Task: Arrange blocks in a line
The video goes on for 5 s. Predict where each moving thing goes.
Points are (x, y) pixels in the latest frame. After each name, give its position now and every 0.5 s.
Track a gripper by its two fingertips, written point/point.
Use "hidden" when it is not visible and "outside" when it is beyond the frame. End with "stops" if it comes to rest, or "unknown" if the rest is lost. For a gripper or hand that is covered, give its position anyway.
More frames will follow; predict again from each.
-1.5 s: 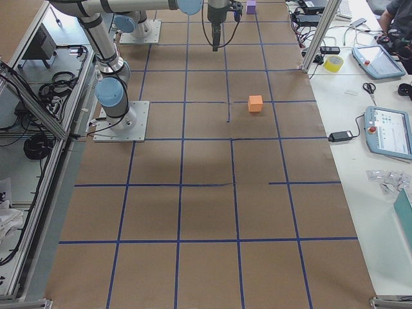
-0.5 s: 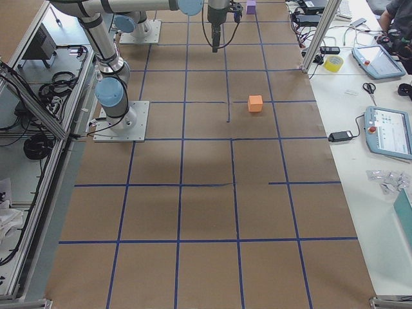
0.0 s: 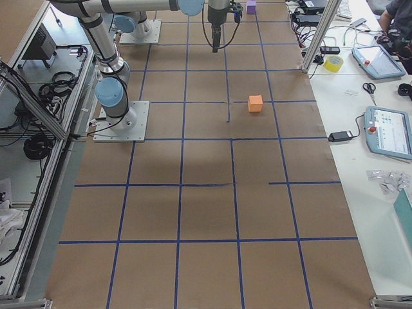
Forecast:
orange block: (256, 104) (256, 104) (256, 104) (256, 104) (256, 104) (256, 104) (256, 104) (256, 104) (256, 104) (256, 101) (258, 94)
robot's left gripper: outside outside outside outside outside outside outside outside/(222, 5) stops
robot's right gripper: (214, 40)/(215, 53) (214, 41)/(214, 54) (213, 42)/(214, 55) (214, 45)/(215, 57) (226, 54)/(228, 65) (242, 67)/(244, 79) (252, 83)/(254, 95) (254, 93)/(256, 104) (255, 97)/(256, 109) (256, 99)/(257, 111) (257, 99)/(258, 107)

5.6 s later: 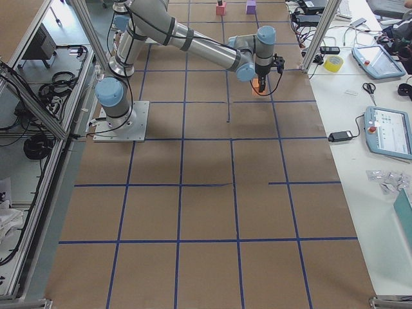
orange block: (259, 87) (254, 73) (249, 61) (246, 61) (246, 61) (246, 61) (246, 61) (246, 61) (246, 61) (246, 61) (246, 52)
robot's left gripper: outside/(222, 5) outside/(222, 6) outside/(222, 6) outside/(222, 6) outside/(222, 6) (223, 0)/(224, 9) (231, 13)/(232, 22) (235, 38)/(236, 47) (238, 50)/(239, 58) (239, 58)/(239, 67) (240, 60)/(241, 65)
robot's right gripper: (260, 86)/(261, 93) (253, 66)/(253, 73) (249, 59)/(249, 66) (247, 59)/(247, 66) (249, 52)/(248, 63) (256, 50)/(257, 62) (237, 47)/(239, 59) (229, 46)/(230, 59) (224, 40)/(226, 53) (217, 40)/(217, 53) (215, 40)/(216, 53)

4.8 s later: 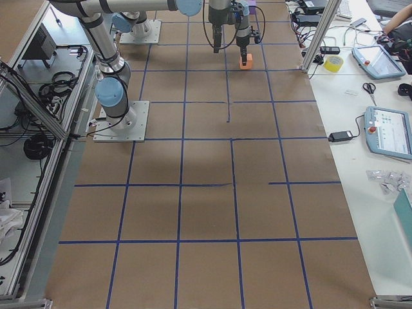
orange block: (246, 61) (247, 39) (249, 17) (250, 1) hidden hidden hidden hidden (237, 7) stops
robot's left gripper: (239, 61)/(240, 68) (247, 46)/(248, 51) (252, 22)/(253, 26) (245, 1)/(246, 5) outside (235, 2)/(235, 5) (234, 9)/(234, 11) (235, 12)/(235, 14) (236, 12)/(236, 16) (236, 7)/(236, 13) (235, 5)/(235, 11)

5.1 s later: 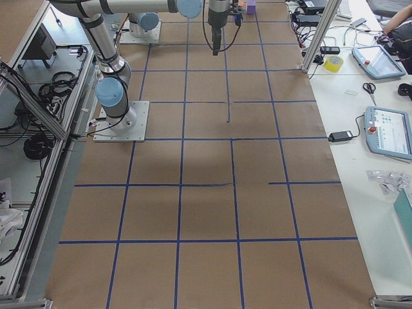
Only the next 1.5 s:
robot's left gripper: (235, 5)/(235, 11) (236, 1)/(236, 7) outside outside

